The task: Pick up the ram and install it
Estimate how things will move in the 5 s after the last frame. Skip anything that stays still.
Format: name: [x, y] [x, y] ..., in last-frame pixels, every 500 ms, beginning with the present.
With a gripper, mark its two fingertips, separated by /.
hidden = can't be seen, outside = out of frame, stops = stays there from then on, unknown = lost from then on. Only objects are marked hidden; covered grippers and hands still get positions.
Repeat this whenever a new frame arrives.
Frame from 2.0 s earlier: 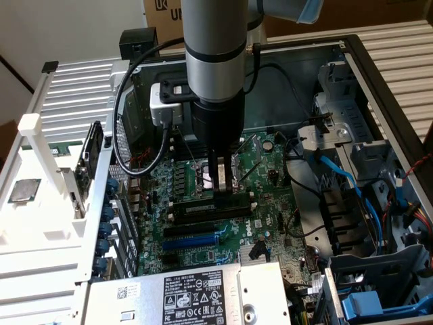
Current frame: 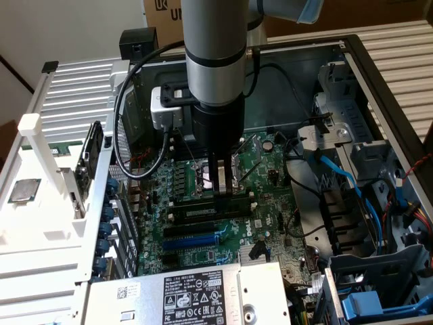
black robot gripper: [223, 210]/[221, 201] [222, 207]/[221, 199] [221, 205]/[220, 197] [220, 203]/[219, 195] [220, 202]/[219, 195] [219, 201]/[219, 196] [219, 201]/[219, 197] stops

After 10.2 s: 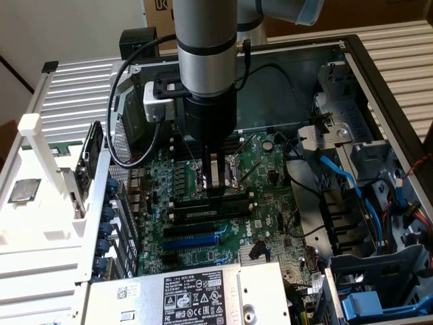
black robot gripper: [215, 205]/[214, 201] [214, 206]/[214, 202] [213, 206]/[213, 202] [212, 206]/[212, 202] [212, 202]/[212, 198] [211, 199]/[211, 194] [211, 196]/[211, 192] stops

